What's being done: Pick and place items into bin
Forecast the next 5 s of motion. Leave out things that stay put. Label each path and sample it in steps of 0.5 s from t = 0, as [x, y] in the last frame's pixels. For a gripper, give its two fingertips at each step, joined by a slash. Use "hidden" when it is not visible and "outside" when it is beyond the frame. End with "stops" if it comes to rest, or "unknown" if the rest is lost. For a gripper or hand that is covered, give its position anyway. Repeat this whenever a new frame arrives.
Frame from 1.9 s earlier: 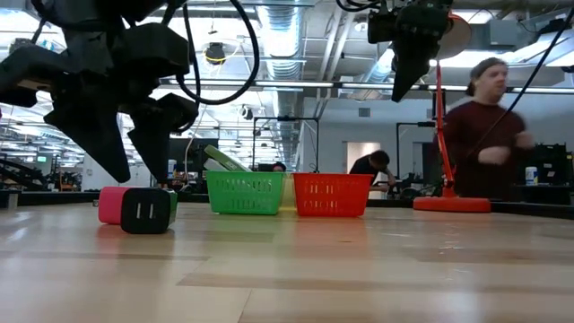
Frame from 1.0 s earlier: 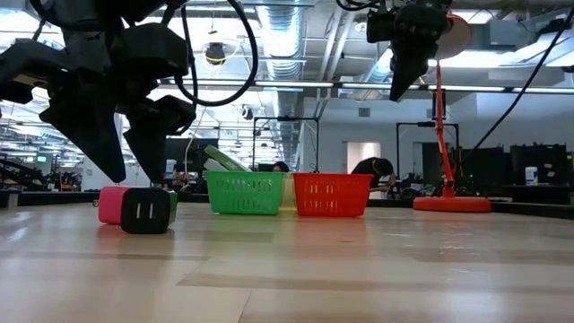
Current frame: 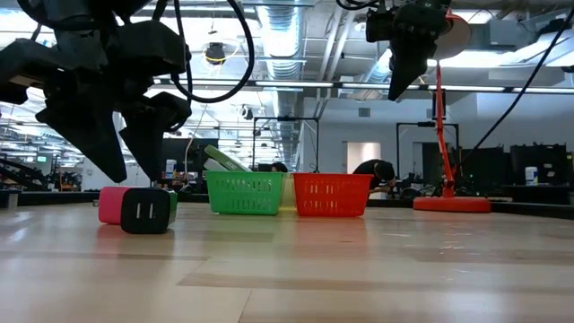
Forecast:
pink charger cube: [122, 205] [122, 205] [122, 205] [121, 205] [128, 198] [167, 165] [258, 104] [302, 102] [314, 123] hidden hidden
robot's left gripper: [157, 181]/[125, 183] [157, 182]/[125, 183] [152, 187]/[119, 190] [144, 222]/[108, 229] [162, 203]/[136, 207] [172, 177]/[152, 183] [276, 99]/[267, 106] [321, 91]/[316, 98] [330, 126]/[325, 134] [333, 121]/[328, 131] [289, 140]/[281, 152]
robot's right gripper: [391, 96]/[390, 99] [391, 96]/[390, 99] [391, 96]/[390, 99] [390, 96]/[390, 99] [389, 95]/[388, 99] [389, 95]/[388, 99] [390, 96]/[389, 100] [396, 105]/[396, 107] stops

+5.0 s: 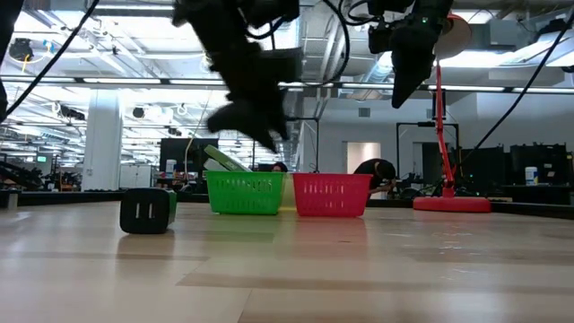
black charger plug: [148, 211] [148, 211] [148, 211] [149, 211] [152, 211] [153, 211] [153, 211] [155, 205] [215, 175] [266, 152] [304, 140]
robot's left gripper: [289, 140]/[281, 152] [206, 167]/[180, 174] [180, 163]/[138, 171] [182, 160]/[134, 169] [186, 185]/[131, 196] [183, 205]/[129, 215] [185, 206]/[131, 215] [164, 210]/[123, 214] [204, 199]/[175, 205] [288, 137]/[269, 147] [321, 132]/[307, 141]
robot's right gripper: [394, 106]/[394, 108] [394, 106]/[394, 108] [394, 105]/[394, 108] [394, 105]/[394, 108] [394, 106]/[395, 108] [393, 105]/[393, 107] [392, 105]/[393, 107] [392, 105]/[393, 107] [393, 105]/[394, 108] [405, 108]/[405, 110] [418, 111]/[417, 113]

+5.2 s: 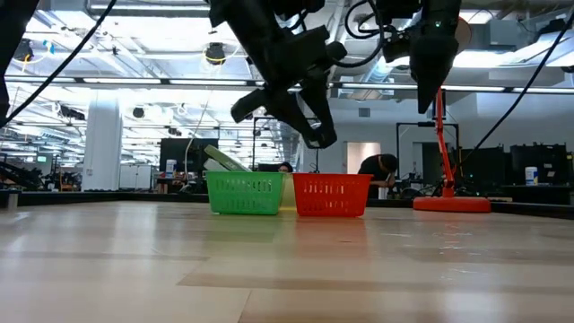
robot's left gripper: [329, 129]/[317, 138] [337, 123]/[322, 137] [317, 127]/[306, 139] [293, 43]/[287, 49] outside outside [132, 26]/[115, 7] [137, 45]/[122, 27] [139, 44]/[123, 26] [146, 73]/[135, 58] [148, 75]/[136, 62]
robot's right gripper: [421, 112]/[421, 114] [420, 112]/[420, 113] [420, 112]/[420, 113] [413, 109]/[414, 111] [383, 84]/[382, 90] outside/[376, 8] outside outside outside outside/[494, 4] [476, 56]/[464, 67]

